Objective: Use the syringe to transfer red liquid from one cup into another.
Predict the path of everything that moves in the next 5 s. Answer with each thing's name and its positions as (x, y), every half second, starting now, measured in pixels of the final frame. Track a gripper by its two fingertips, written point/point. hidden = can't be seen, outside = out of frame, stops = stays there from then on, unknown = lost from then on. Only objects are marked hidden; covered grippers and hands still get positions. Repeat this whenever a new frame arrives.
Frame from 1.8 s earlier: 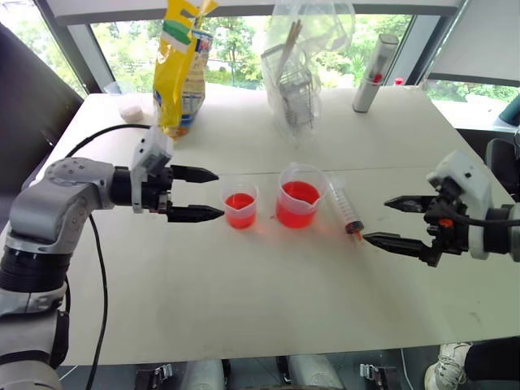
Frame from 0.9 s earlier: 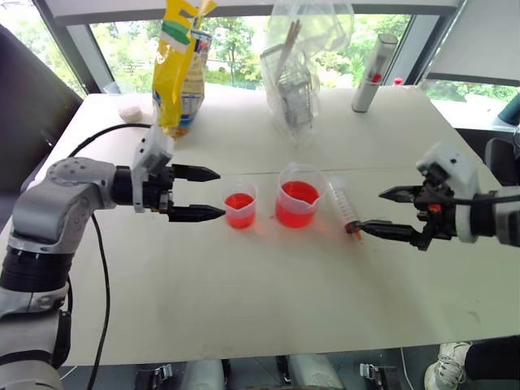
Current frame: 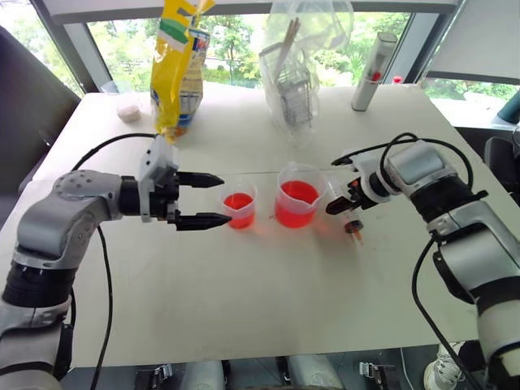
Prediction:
clear plastic syringe: (345, 208) (349, 206) (332, 183) (315, 160) (304, 150) (301, 158) (301, 156) (302, 152) (302, 149) (302, 146) (295, 150)
left gripper: (225, 182)/(232, 219) (225, 179)/(234, 214) (239, 156)/(247, 193) (254, 134)/(259, 171) (273, 115)/(279, 153) (297, 106)/(305, 141) (303, 107)/(311, 134) (306, 106)/(313, 125) (309, 105)/(314, 116) (311, 100)/(316, 109) (310, 78)/(319, 103)
right gripper: (326, 211)/(343, 204) (332, 208)/(345, 196) (316, 184)/(333, 174) (299, 160)/(322, 153) (288, 149)/(313, 144) (284, 158)/(309, 152) (284, 157)/(309, 150) (285, 155)/(310, 149) (287, 154)/(311, 147) (287, 153)/(312, 147) (280, 158)/(304, 150)

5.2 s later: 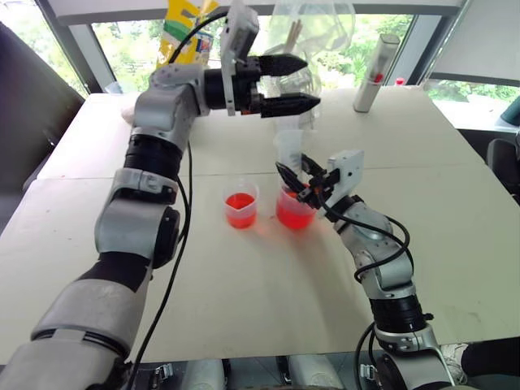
clear plastic syringe: (290, 154) (297, 145) (266, 144) (235, 144) (227, 147) (226, 153) (226, 152) (229, 154) (232, 154) (232, 158) (231, 137)
left gripper: (308, 64)/(321, 101) (264, 49)/(279, 80) (233, 66)/(248, 96) (203, 83)/(217, 113) (201, 87)/(214, 117) (206, 87)/(215, 121) (208, 93)/(214, 106) (214, 102)/(219, 110) (218, 104)/(224, 111) (220, 108)/(226, 116) (221, 102)/(234, 129)
right gripper: (275, 162)/(299, 153) (282, 154)/(306, 145) (252, 154)/(276, 144) (221, 155)/(245, 142) (214, 157)/(238, 145) (213, 163)/(236, 150) (213, 163)/(236, 149) (216, 164)/(239, 150) (216, 158)/(240, 145) (215, 162)/(238, 148) (214, 145)/(239, 131)

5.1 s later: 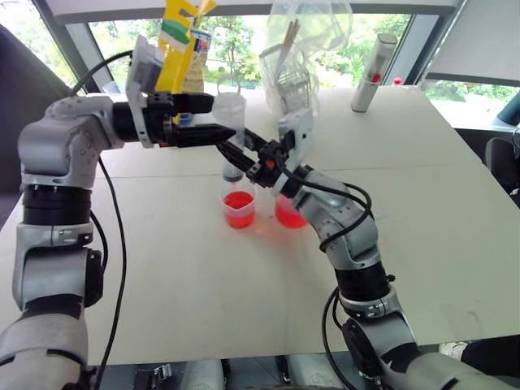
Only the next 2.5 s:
clear plastic syringe: (231, 132) (274, 109) (337, 107) (349, 198) (353, 209) (349, 210)
left gripper: (221, 101)/(236, 132) (215, 127)/(223, 158) (219, 156)/(221, 187) (224, 152)/(226, 185) stops
right gripper: (214, 141)/(240, 127) (257, 116)/(275, 105) (320, 108)/(329, 100) (331, 195)/(344, 183) (333, 208)/(347, 200) (347, 203)/(366, 184)

